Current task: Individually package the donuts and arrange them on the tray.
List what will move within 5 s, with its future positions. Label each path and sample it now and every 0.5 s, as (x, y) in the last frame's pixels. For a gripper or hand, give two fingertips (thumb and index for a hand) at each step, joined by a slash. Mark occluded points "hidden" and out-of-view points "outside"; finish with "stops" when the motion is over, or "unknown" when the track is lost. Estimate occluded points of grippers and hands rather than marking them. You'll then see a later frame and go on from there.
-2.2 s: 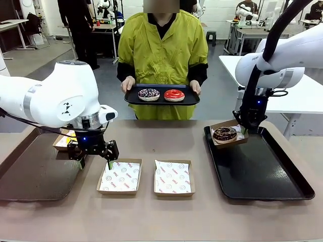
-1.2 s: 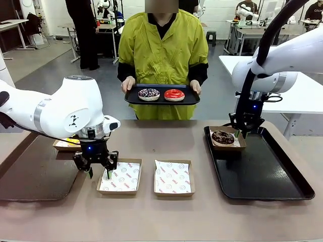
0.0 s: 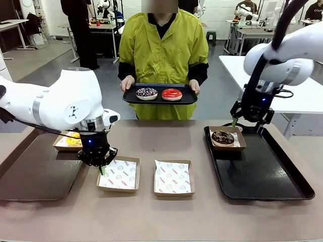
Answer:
paper-lined cardboard box: (119, 174) (119, 141) (123, 117) (125, 117) (126, 117) (126, 117) (126, 118) (126, 119) (126, 119) (124, 119) (116, 115)
dark drizzled sprinkle donut: (146, 94) (146, 93) (146, 93) (145, 94) (144, 92) (140, 89) (129, 115) (127, 118) (130, 118) (129, 117) (121, 114)
red glazed donut: (172, 94) (171, 94) (171, 94) (170, 95) (170, 96) (172, 99) (174, 100) (173, 99) (169, 96) (164, 94) (165, 94)
small black serving tray: (160, 94) (159, 93) (159, 93) (158, 94) (159, 95) (160, 97) (162, 98) (161, 97) (157, 95) (152, 94) (152, 94)
hand on the left: (127, 89)/(124, 92) (128, 84)/(123, 89) (131, 75)/(124, 82) (154, 82)/(145, 89) (155, 91)/(149, 95) (152, 86)/(145, 89) (144, 112)/(136, 117) (137, 103)/(130, 110) (120, 88)/(115, 94) (119, 88)/(114, 92) (119, 91)/(114, 94)
hand on the right: (193, 90)/(197, 94) (192, 90)/(197, 93) (192, 90)/(196, 93) (192, 90)/(196, 94) (192, 91)/(196, 95) (193, 92)/(197, 96) (194, 93)/(198, 96) (193, 92)/(197, 95) (189, 91)/(193, 94) (185, 90)/(189, 94) (185, 90)/(189, 93)
robot's left gripper: (102, 174)/(102, 174) (101, 139)/(101, 139) (105, 116)/(105, 116) (110, 117)/(110, 117) (110, 115)/(110, 115) (110, 116)/(109, 116) (110, 116)/(109, 116) (110, 116)/(109, 116) (110, 116)/(109, 116) (110, 116)/(109, 116) (99, 111)/(99, 111)
robot's right gripper: (254, 131)/(234, 126) (283, 123)/(267, 108) (317, 129)/(313, 106) (321, 144)/(322, 121) (322, 143)/outside (322, 143)/outside (322, 143)/outside (322, 143)/outside (322, 143)/outside (322, 143)/outside (310, 144)/(304, 124)

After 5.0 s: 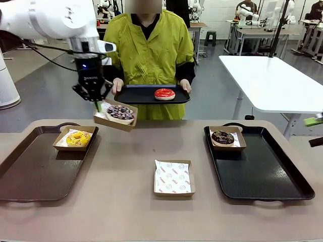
paper-lined cardboard box: (116, 115) (76, 113) (56, 120) (53, 124) (49, 124) (32, 127) (27, 138) (30, 149) (31, 153) (31, 157) (30, 159)
dark drizzled sprinkle donut: (121, 114) (82, 113) (63, 121) (60, 125) (57, 125) (39, 128) (33, 139) (37, 150) (38, 154) (38, 158) (37, 159)
red glazed donut: (165, 94) (168, 95) (172, 94) (174, 94) stops
small black serving tray: (152, 94) (156, 94) (160, 93) stops
hand on the left: (119, 91)/(114, 94) (123, 90)/(119, 93) (128, 89)/(123, 92) (130, 89)/(125, 92) stops
hand on the right: (185, 90)/(189, 93) (189, 91)/(193, 94) (193, 90)/(197, 94) (195, 90)/(199, 94) (195, 90)/(199, 94) (195, 90)/(199, 94) outside outside outside (195, 90)/(199, 94) (195, 89)/(199, 93)
robot's left gripper: (99, 111)/(99, 111) (55, 106)/(55, 106) (37, 117)/(37, 117) (35, 120)/(35, 120) (35, 120)/(35, 120) (11, 124)/(11, 124) (9, 137)/(9, 137) (13, 146)/(13, 146) (15, 151)/(15, 151) (15, 154)/(15, 154) (20, 155)/(6, 154)
robot's right gripper: (310, 144)/(304, 124) (270, 141)/(250, 127) (237, 154)/(215, 145) (233, 158)/(211, 149) (233, 158)/(210, 149) (212, 164)/(185, 162) (200, 176)/(174, 176) (200, 177)/(175, 177) (200, 178)/(175, 177) (203, 178)/(178, 177) (195, 181)/(186, 180)

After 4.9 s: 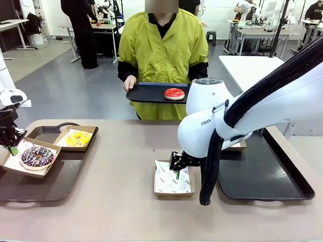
paper-lined cardboard box: (30, 157) (29, 164) stops
paper-lined cardboard box: (174, 178) (174, 178) (174, 178) (171, 177) (172, 142) (176, 117) (175, 116) (173, 115) (173, 115) (173, 115) (183, 116)
dark drizzled sprinkle donut: (37, 158) (34, 163) stops
red glazed donut: (175, 94) (174, 94) (174, 94) (172, 94) (172, 94) (172, 94) (170, 94) (169, 96) (171, 104) (173, 112) (183, 116)
hand on the left: (131, 88)/(126, 91) (131, 88)/(126, 91) (130, 88)/(126, 91) (129, 88)/(125, 91) (130, 87)/(125, 92) (138, 87)/(133, 93) (159, 90)/(155, 96) (176, 94)/(173, 99) (177, 99)/(174, 107) (178, 104)/(176, 114) (163, 102)/(160, 112)
robot's left gripper: (17, 155)/(11, 154) (18, 156)/(6, 155) (24, 153)/outside (25, 151)/outside (18, 106)/outside outside outside stops
robot's right gripper: (199, 180)/(182, 179) (196, 182)/(186, 182) (191, 182)/(190, 182) (189, 181)/(188, 181) (191, 144)/(191, 144) (193, 117)/(193, 117) (190, 117)/(190, 117) stops

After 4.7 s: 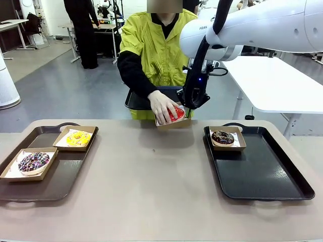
paper-lined cardboard box: (173, 115) (190, 117) (207, 119) (246, 135) (266, 154) (265, 156) (263, 158) (257, 164) (254, 167) stops
red glazed donut: (174, 115) (189, 117) (204, 119) (241, 136) (260, 155) (259, 157) (257, 160) (252, 165) (250, 168) stops
small black serving tray: (163, 98) (157, 98) (152, 97) (148, 97) (153, 97) (170, 93) (195, 83) (213, 76) (235, 76) (251, 78) (265, 80)
hand on the left: (179, 106)/(176, 117) (153, 100)/(150, 108) (127, 95)/(123, 99) (115, 92)/(111, 95) (119, 93)/(116, 97) (137, 93)/(135, 98) (168, 85)/(168, 90) (200, 80)/(199, 84) (235, 82)/(234, 86) (257, 84)/(257, 88) (276, 86)/(278, 89)
hand on the right: outside outside (183, 93)/(187, 97) (182, 93)/(186, 97) (184, 91)/(189, 94) (193, 84)/(199, 87) (203, 72)/(212, 73) (208, 65)/(217, 65) (220, 66)/(228, 67) (234, 69)/(240, 69) (247, 72)/(253, 71)
robot's right gripper: (188, 116)/(188, 116) (188, 116)/(188, 116) (209, 116)/(209, 116) (270, 133)/(270, 133) (284, 158)/(283, 158) (283, 157)/(283, 157) (282, 158)/(282, 158) (274, 166)/(274, 166) (281, 168)/(261, 167) (285, 164)/(265, 162) (294, 163)/(269, 159)

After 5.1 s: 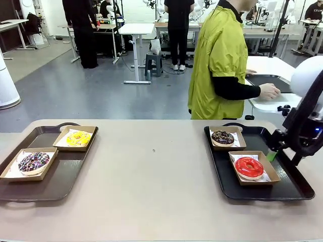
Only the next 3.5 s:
small black serving tray: (270, 84) (276, 89) stops
hand on the left: (277, 89)/(280, 92) (282, 96)/(287, 104) stops
hand on the right: (251, 74)/(256, 72) (257, 78)/(263, 74) (255, 79)/(262, 76) stops
robot's right gripper: (294, 164)/(270, 160) (319, 153)/(311, 139) outside outside stops

